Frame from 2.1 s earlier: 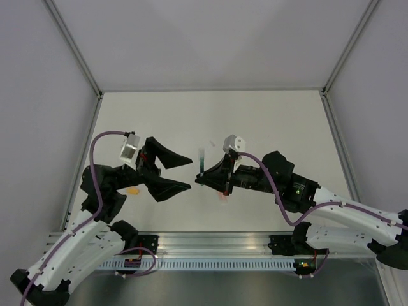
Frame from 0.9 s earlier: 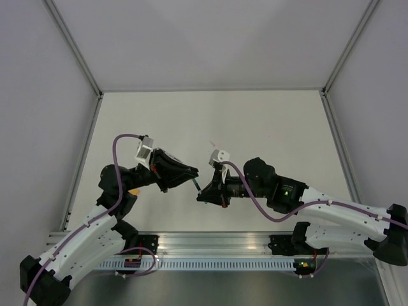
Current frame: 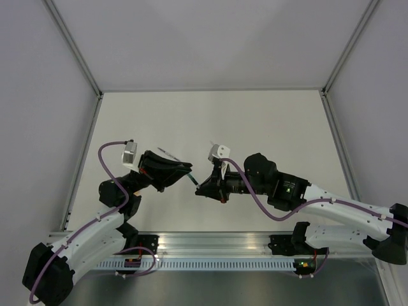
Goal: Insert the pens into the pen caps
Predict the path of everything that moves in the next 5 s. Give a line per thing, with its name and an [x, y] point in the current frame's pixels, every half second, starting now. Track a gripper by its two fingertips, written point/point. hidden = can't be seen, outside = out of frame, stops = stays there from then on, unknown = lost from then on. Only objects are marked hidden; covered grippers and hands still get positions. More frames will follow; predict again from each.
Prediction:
green pen with clear cap: [193, 179] [189, 180] [191, 174] [193, 170] [198, 171] [194, 170] [195, 173] [198, 182] [198, 186] stops
robot's left gripper: [193, 167]/[193, 167] [192, 165]/[192, 165] [188, 166]/[188, 166] [195, 151]/[193, 171] [203, 162]/[203, 176] [201, 172]/[201, 173] [200, 175]/[200, 175] [203, 183]/[203, 183] [202, 186]/[202, 186] stops
robot's right gripper: [196, 188]/[196, 188] [190, 187]/[190, 187] [188, 188]/[188, 188] [195, 182]/[195, 182] [197, 181]/[197, 181] [191, 180]/[191, 180] [190, 189]/[197, 173] [204, 164]/[212, 152] [192, 159]/[192, 159] [192, 165]/[192, 165] [196, 148]/[196, 148]

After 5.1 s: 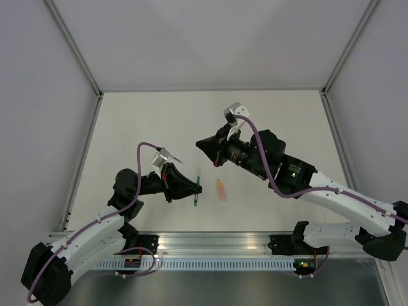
green pen with clear cap: [197, 187] [196, 186] [200, 183] [200, 182] [199, 182] [211, 178] [233, 172] [242, 183] [231, 185] stops
robot's left gripper: [202, 188]/[202, 188] [201, 187]/[201, 187] [205, 184]/[205, 184] [205, 184]/[205, 184] [204, 183]/[204, 183] [204, 178]/[204, 191] [195, 171]/[204, 180] [178, 169]/[194, 168] [167, 168]/[185, 160] [124, 171]/[137, 158] [124, 196]/[131, 183]
robot's right gripper: [197, 142]/[197, 142] [199, 186]/[199, 186] [206, 173]/[216, 165] [200, 169]/[209, 162] [196, 164]/[197, 164] [197, 164]/[198, 163] [230, 152]/[231, 152] [240, 167]/[240, 167] [238, 164]/[245, 164] [237, 161]/[244, 160] [234, 161]/[241, 160]

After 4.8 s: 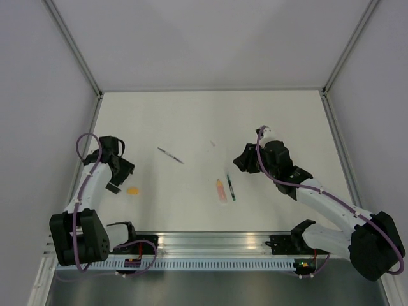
orange highlighter cap: [133, 191] [133, 191] [133, 191] [134, 184] [153, 168] [171, 156] [172, 155] [174, 157] [173, 159] [172, 160] [175, 161]
robot's left gripper: [120, 190]/[130, 175] [126, 202]/[133, 188] [130, 200]/[134, 189] [132, 189]/[132, 189] [158, 163]/[159, 163] [172, 157]/[172, 157] [173, 154]/[173, 154] [174, 156]/[174, 156] [173, 158]/[173, 158] stops
robot's right gripper: [234, 161]/[241, 160] [234, 162]/[241, 161] [233, 162]/[240, 161] [233, 163]/[240, 162] [215, 180]/[225, 176] [215, 184]/[225, 179] [214, 188]/[224, 183] [216, 191]/[225, 188] [217, 193]/[224, 191] [218, 197]/[224, 193] [216, 197]/[219, 196]

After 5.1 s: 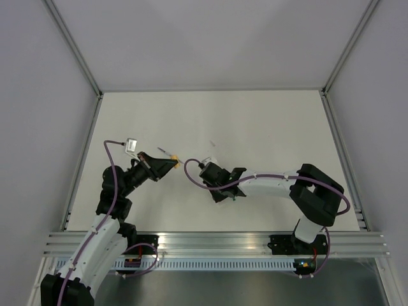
orange highlighter cap: [176, 161] [181, 158] [182, 147] [182, 145] [186, 148] [185, 148] [184, 147] [183, 148] [181, 151] [182, 150] [183, 156]
orange-pink highlighter pen: hidden [208, 179] [205, 171] [195, 171] [191, 170] [189, 172] [189, 174] [190, 172] [190, 170] stops
robot's left gripper: [176, 160]/[176, 160] [180, 157]/[180, 157] [183, 145]/[182, 145] [183, 144]/[182, 144] [186, 147]/[186, 147] [186, 147]/[186, 147] [185, 145]/[185, 146] [183, 147]/[183, 147] [181, 149]/[181, 150] [182, 149]/[182, 149] [186, 154]/[185, 154]
robot's right gripper: [216, 197]/[218, 195] [210, 178]/[213, 176] [204, 177]/[205, 173] [195, 177]/[196, 173] [192, 176]/[193, 172] [190, 178]/[191, 174] [189, 180]/[190, 176] [191, 178]/[191, 175] [191, 177]/[191, 173] [189, 176]/[190, 172] [187, 176]/[187, 173]

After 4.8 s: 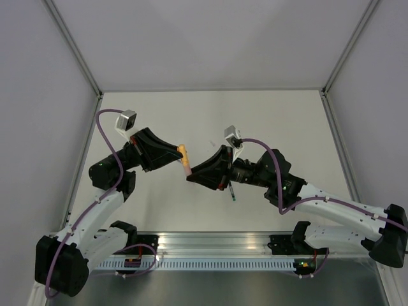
orange highlighter cap: [182, 153] [183, 160] [186, 155] [186, 154] [178, 157] [175, 157] stops
orange-pink highlighter pen: [187, 168] [186, 174] [189, 169] [188, 168] [182, 172] [179, 172] stops
robot's left gripper: [184, 151]/[183, 152] [184, 160]/[184, 160] [192, 160]/[183, 176] [192, 163]/[185, 176] [186, 169]/[182, 180] [187, 168]/[185, 177] [187, 167]/[184, 178] [185, 164]/[183, 175] [185, 166]/[184, 169] stops
robot's right gripper: [188, 175]/[188, 171] [186, 180]/[187, 177] [188, 174]/[189, 170] [187, 173]/[188, 169] [181, 176]/[182, 172] [178, 176]/[179, 173] [178, 176]/[178, 173] [178, 176]/[179, 173] [178, 177]/[179, 174] [178, 181]/[179, 174] [176, 184]/[177, 177]

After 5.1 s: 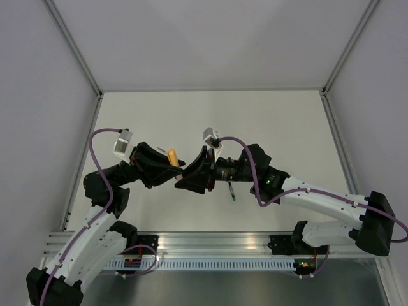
orange highlighter cap: [173, 157] [171, 155] [172, 154] [173, 152] [173, 151] [175, 149] [176, 147] [177, 143] [179, 139] [180, 135] [176, 135]
orange-pink highlighter pen: [177, 172] [177, 170] [178, 169] [178, 167] [179, 166] [181, 163] [183, 160] [184, 157] [185, 153] [186, 149] [183, 149]
robot's left gripper: [184, 163]/[184, 168] [183, 161]/[183, 165] [184, 161]/[183, 165] [183, 161]/[183, 168] [184, 157]/[185, 161] [185, 154]/[186, 157] [185, 155]/[186, 158] [181, 151]/[184, 157] [180, 145]/[184, 149] [181, 143]/[184, 145] [182, 142]/[184, 143]
robot's right gripper: [175, 183]/[176, 176] [174, 181]/[174, 176] [173, 182]/[173, 177] [173, 181]/[174, 176] [175, 175]/[177, 171] [178, 171]/[180, 167] [179, 171]/[181, 166] [183, 162]/[186, 158] [184, 160]/[188, 156] [182, 157]/[186, 153] [179, 157]/[183, 153]

